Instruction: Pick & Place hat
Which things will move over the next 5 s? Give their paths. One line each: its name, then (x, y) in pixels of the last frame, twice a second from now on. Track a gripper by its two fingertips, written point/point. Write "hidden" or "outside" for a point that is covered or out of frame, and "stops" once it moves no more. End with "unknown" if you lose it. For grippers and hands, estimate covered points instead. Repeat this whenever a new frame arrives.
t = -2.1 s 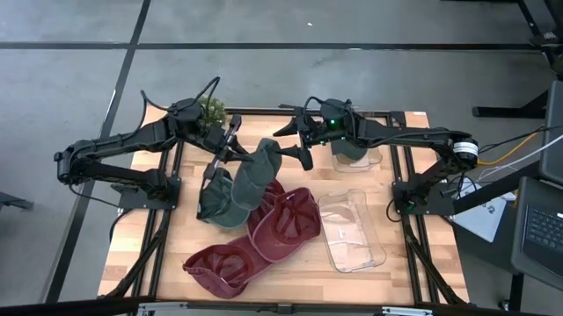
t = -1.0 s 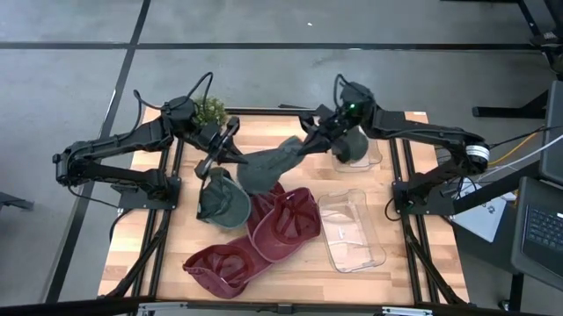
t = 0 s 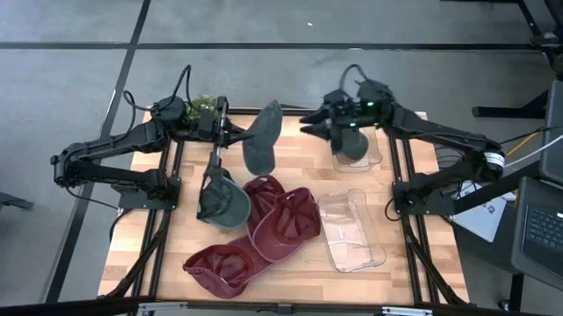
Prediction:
dark green cap: (262, 140) (261, 143) (261, 145) (259, 142) (259, 135) (266, 135) (267, 133) (278, 129) (296, 132) (315, 138) (334, 143)
robot's left gripper: (253, 135)/(253, 135) (254, 129)/(254, 129) (257, 128)/(257, 128) (256, 125)/(256, 125) (254, 120)/(254, 120) (263, 117)/(263, 117) (262, 116)/(262, 116) (254, 120)/(255, 122) (252, 115)/(255, 125) (251, 117)/(254, 127) (254, 134)/(255, 144)
robot's right gripper: (300, 129)/(299, 121) (283, 132)/(284, 118) (273, 127)/(277, 115) (272, 123)/(275, 118) (273, 119)/(274, 115) (273, 120)/(272, 115) (273, 119)/(273, 118) (284, 113)/(284, 113) (292, 121)/(291, 121) (314, 123)/(313, 122) (333, 133)/(332, 132)

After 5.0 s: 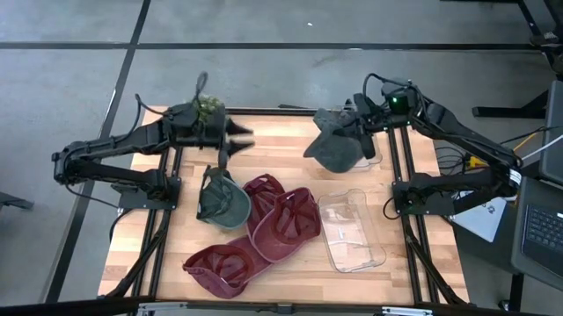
dark green cap: (334, 143) (340, 146) (337, 153) (338, 150) (343, 144) (347, 138) (350, 135) (351, 132) stops
robot's left gripper: (254, 134)/(255, 144) (240, 142)/(241, 151) (216, 139)/(218, 147) (217, 146)/(219, 154) (221, 153)/(223, 161) stops
robot's right gripper: (333, 133)/(332, 132) (339, 137)/(339, 136) (335, 143)/(335, 143) (336, 141)/(336, 140) (344, 134)/(344, 134) (351, 129)/(351, 128) (352, 128)/(352, 127) (354, 125)/(354, 125) (355, 121)/(355, 120) stops

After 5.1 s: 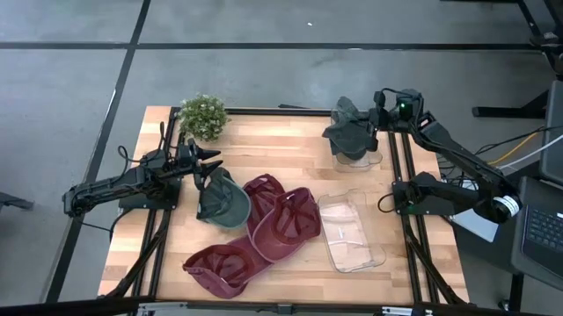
robot's right gripper: (350, 120)/(350, 119) (355, 127)/(355, 126) (358, 129)/(359, 129) (358, 128)/(360, 124) (352, 133)/(356, 121) (357, 113)/(362, 102) (355, 110)/(358, 98) (340, 126)/(343, 112) (317, 152)/(322, 140) (288, 198)/(293, 187) (294, 200)/(302, 186)

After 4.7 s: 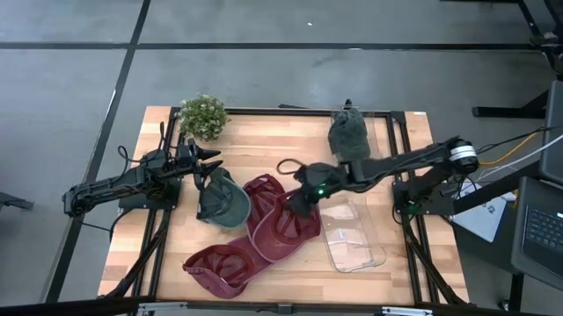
maroon cap: (287, 224) (287, 224) (287, 224) (287, 224) (287, 200) (281, 157) (283, 138) (280, 127) (283, 124) (276, 124) (264, 122)
maroon cap: (265, 206) (265, 206) (265, 206) (265, 206) (263, 198) (264, 190) stops
robot's left gripper: (222, 153)/(224, 161) (222, 153)/(224, 161) (222, 153)/(224, 161) (222, 153)/(224, 161) (221, 153)/(223, 161) (221, 152)/(221, 156) (221, 140)/(221, 150) (252, 115)/(259, 132) (268, 106)/(278, 123) (259, 97)/(269, 109) (256, 99)/(256, 99)
robot's right gripper: (284, 208)/(291, 197) (299, 193)/(308, 178) (302, 200)/(309, 186) (306, 193)/(306, 192) (283, 171)/(283, 171) (280, 128)/(280, 128) (279, 111)/(279, 111) (283, 96)/(283, 96) (282, 97)/(282, 97) (281, 100)/(281, 100) (275, 111)/(277, 108)

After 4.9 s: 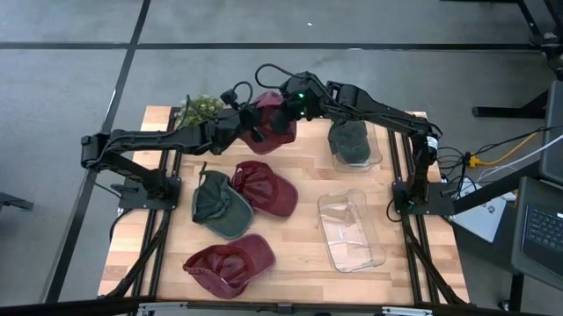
maroon cap: (269, 123) (243, 119) (233, 151) (224, 141) (225, 140) (237, 143) (246, 148) (258, 150) (288, 144) (290, 137) (279, 137)
robot's left gripper: (261, 101)/(261, 101) (244, 100)/(244, 100) (226, 114)/(226, 114) (218, 95)/(218, 95) (226, 101)/(226, 101) (248, 103)/(248, 103) (248, 110)/(248, 111) (248, 107)/(244, 114) (246, 105)/(240, 117) (253, 110)/(256, 127) (273, 131)/(276, 148)
robot's right gripper: (276, 108)/(277, 107) (278, 114)/(284, 102) (269, 128)/(270, 108) (256, 139)/(255, 116) (249, 142)/(247, 119) (250, 156)/(246, 137) (253, 148)/(253, 146) (272, 146)/(271, 145) (296, 123)/(296, 122) (292, 117)/(292, 116) (280, 127)/(281, 127)

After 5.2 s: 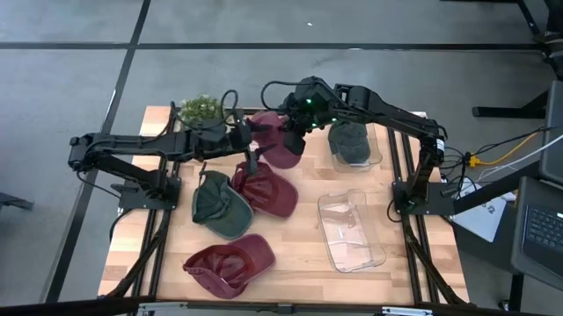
maroon cap: (276, 139) (275, 150) (272, 159) (264, 160) (259, 151) (265, 136) (267, 134) (268, 135) (269, 136) (292, 143) (314, 168)
robot's left gripper: (272, 128)/(276, 144) (269, 127)/(274, 142) (273, 146)/(274, 153) (267, 162)/(267, 162) (254, 123)/(254, 123) (268, 116)/(268, 116) (265, 122)/(265, 122) (264, 120)/(264, 120) (259, 117)/(262, 122) (250, 111)/(256, 126) (249, 119)/(255, 132)
robot's right gripper: (280, 130)/(280, 129) (278, 139)/(278, 138) (278, 143)/(278, 142) (280, 147)/(280, 137) (287, 140)/(287, 126) (267, 128)/(268, 114) (261, 128)/(262, 116) (261, 126)/(260, 120) (267, 127)/(267, 127) (292, 135)/(292, 134) (320, 164)/(319, 164)

